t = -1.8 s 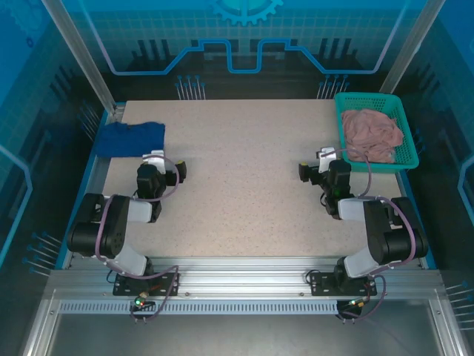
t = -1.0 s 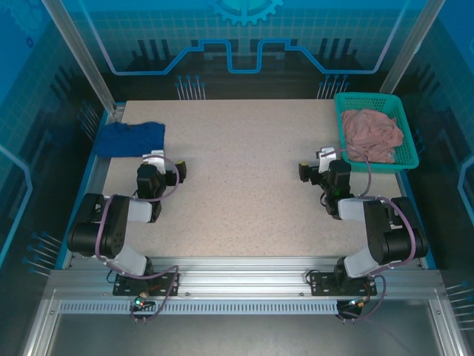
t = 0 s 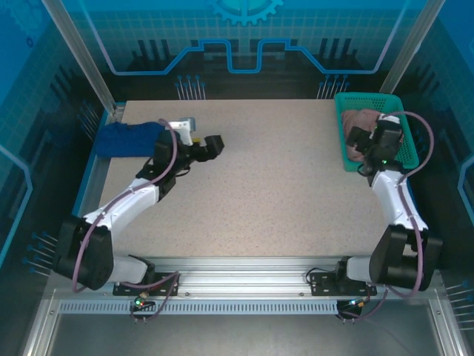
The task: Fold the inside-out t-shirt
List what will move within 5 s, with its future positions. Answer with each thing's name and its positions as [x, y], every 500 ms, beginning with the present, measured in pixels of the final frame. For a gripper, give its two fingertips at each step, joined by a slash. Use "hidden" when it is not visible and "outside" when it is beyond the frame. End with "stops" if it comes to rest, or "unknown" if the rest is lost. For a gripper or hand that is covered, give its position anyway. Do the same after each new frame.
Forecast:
pink t-shirt: [370, 136] [370, 136] [370, 136] [352, 121] [318, 118] [244, 160] [253, 173] [254, 170] [253, 165] [250, 158] [252, 134]
robot's left gripper: [200, 140]/[220, 138] [218, 150]/[239, 150] [217, 152]/[239, 152] [213, 153]/[235, 153] [183, 151]/[207, 146] [157, 157]/[181, 147] [203, 186]/[226, 187] [220, 212]/[235, 219] [226, 190]/[226, 190] [192, 122]/[192, 122] [184, 97]/[184, 97]
robot's right gripper: [357, 132]/[384, 142] [357, 136]/[382, 143] [357, 139]/[376, 142] [365, 137]/[365, 137] [315, 88]/[316, 88] [260, 124]/[262, 123] [269, 176]/[288, 172] [252, 203]/[269, 200] [267, 172]/[267, 172] [287, 116]/[287, 116] [294, 86]/[295, 86]

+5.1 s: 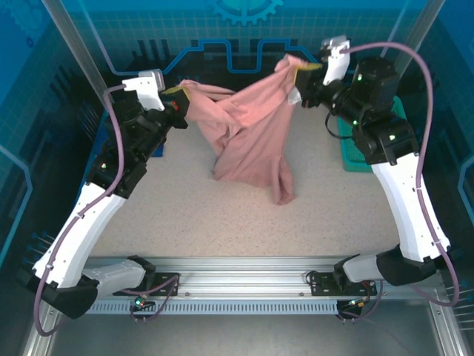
pink t-shirt: [253, 128] [250, 173] [250, 182] [250, 182] [250, 182] [249, 182] [249, 182] [247, 182] [250, 177] [245, 155] [239, 134]
robot's left gripper: [183, 89]/[183, 89] [194, 162]/[194, 162] [208, 197]/[208, 197] [207, 197]/[207, 197] [206, 197]/[206, 197] [203, 195]/[203, 195] [201, 196]/[201, 196] [196, 193]/[196, 193] [188, 173]/[188, 173] [147, 104]/[147, 104] [171, 60]/[171, 60]
robot's right gripper: [297, 70]/[299, 70] [286, 144]/[289, 143] [276, 194]/[289, 193] [263, 183]/[276, 180] [261, 183]/[274, 176] [263, 184]/[275, 176] [260, 185]/[267, 178] [281, 175]/[281, 175] [293, 153]/[293, 153] [350, 96]/[351, 96] [327, 57]/[327, 57]

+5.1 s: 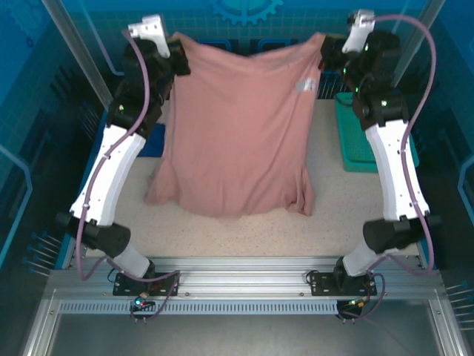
pink t-shirt: [238, 130] [239, 141] [240, 153] [241, 160] [241, 160] [240, 160] [239, 159] [237, 157] [234, 156] [235, 154] [242, 160]
robot's left gripper: [174, 41]/[174, 41] [127, 32]/[128, 32] [201, 210]/[208, 210] [238, 192]/[253, 200] [251, 194]/[262, 206] [254, 196]/[255, 196] [253, 174]/[253, 174] [250, 161]/[250, 161] [249, 154]/[249, 154] [255, 142]/[256, 142] [269, 144]/[269, 144]
robot's right gripper: [328, 38]/[328, 38] [358, 6]/[358, 6] [317, 176]/[322, 177] [303, 177]/[315, 178] [301, 177]/[313, 179] [300, 176]/[312, 178] [265, 202]/[275, 196] [248, 205]/[257, 198] [243, 184]/[252, 178] [234, 170]/[245, 164] [232, 168]/[247, 161]

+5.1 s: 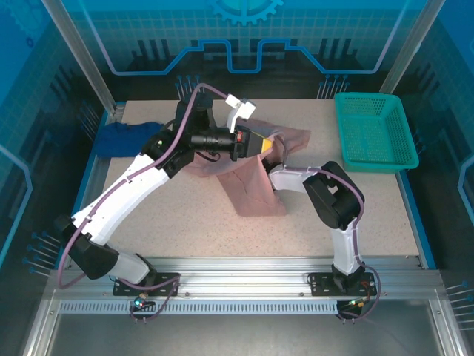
pink t-shirt: [243, 161] [243, 161] [240, 160] [239, 161] [241, 163] [246, 162] [246, 169] [246, 156] [245, 143] [246, 176] [247, 181]
robot's left gripper: [270, 144]/[270, 144] [263, 129]/[263, 129] [220, 108]/[220, 108] [181, 117]/[181, 117] [180, 121]/[180, 121] [180, 161]/[185, 158] [211, 151]/[226, 144] [235, 150]/[235, 150] [203, 129]/[203, 129] [202, 168]/[203, 168] [208, 172]/[223, 171]
robot's right gripper: [232, 168]/[247, 160] [237, 172]/[252, 164] [249, 174]/[249, 174] [242, 166]/[242, 166] [243, 153]/[243, 153] [260, 113]/[260, 113] [257, 137]/[257, 137] [259, 130]/[259, 130] [276, 99]/[276, 99] [280, 173]/[280, 173] [281, 211]/[281, 211]

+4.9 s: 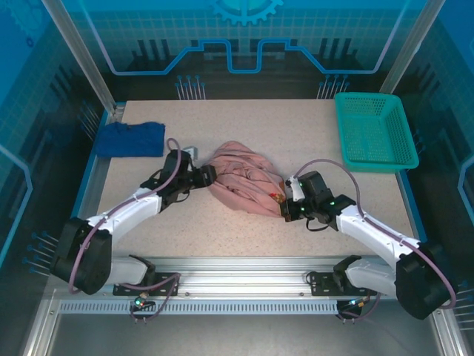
pink t-shirt: [247, 181] [247, 181] [246, 181] [244, 171] [240, 169] [241, 173] [248, 165] [287, 150] [277, 177] [270, 185] [270, 185]
robot's left gripper: [199, 175]/[213, 172] [223, 166]/[239, 168] [233, 163]/[234, 164] [223, 117]/[223, 117] [216, 109]/[216, 109] [222, 119]/[222, 119] [222, 119]/[223, 119] [248, 124]/[248, 124] [221, 156]/[221, 156] [211, 181]/[211, 181] [199, 188]/[216, 187]
robot's right gripper: [281, 209]/[282, 209] [281, 212]/[281, 212] [281, 208]/[281, 208] [282, 182]/[282, 182] [265, 191]/[268, 190] [252, 165]/[264, 156] [267, 140]/[267, 140] [325, 87]/[325, 87] [254, 114]/[257, 112] [261, 192]/[272, 185] [279, 181]/[279, 181]

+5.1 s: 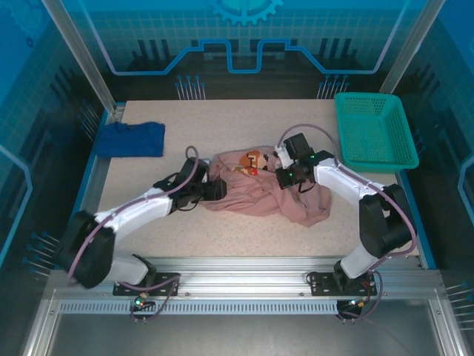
robot's left gripper: [205, 189]/[223, 189] [218, 188]/[230, 189] [226, 189]/[226, 189] [224, 181]/[224, 181] [215, 170]/[215, 170] [214, 168]/[214, 168] [210, 166]/[210, 166] [202, 168]/[202, 168] [219, 175]/[238, 181] [232, 180]/[248, 189] [242, 179]/[249, 183]
robot's right gripper: [281, 179]/[281, 179] [283, 175]/[283, 175] [284, 169]/[284, 169] [287, 160]/[287, 160] [293, 149]/[298, 148] [271, 182]/[281, 175] [274, 183]/[274, 182] [269, 174]/[269, 174] [271, 177]/[271, 177] stops

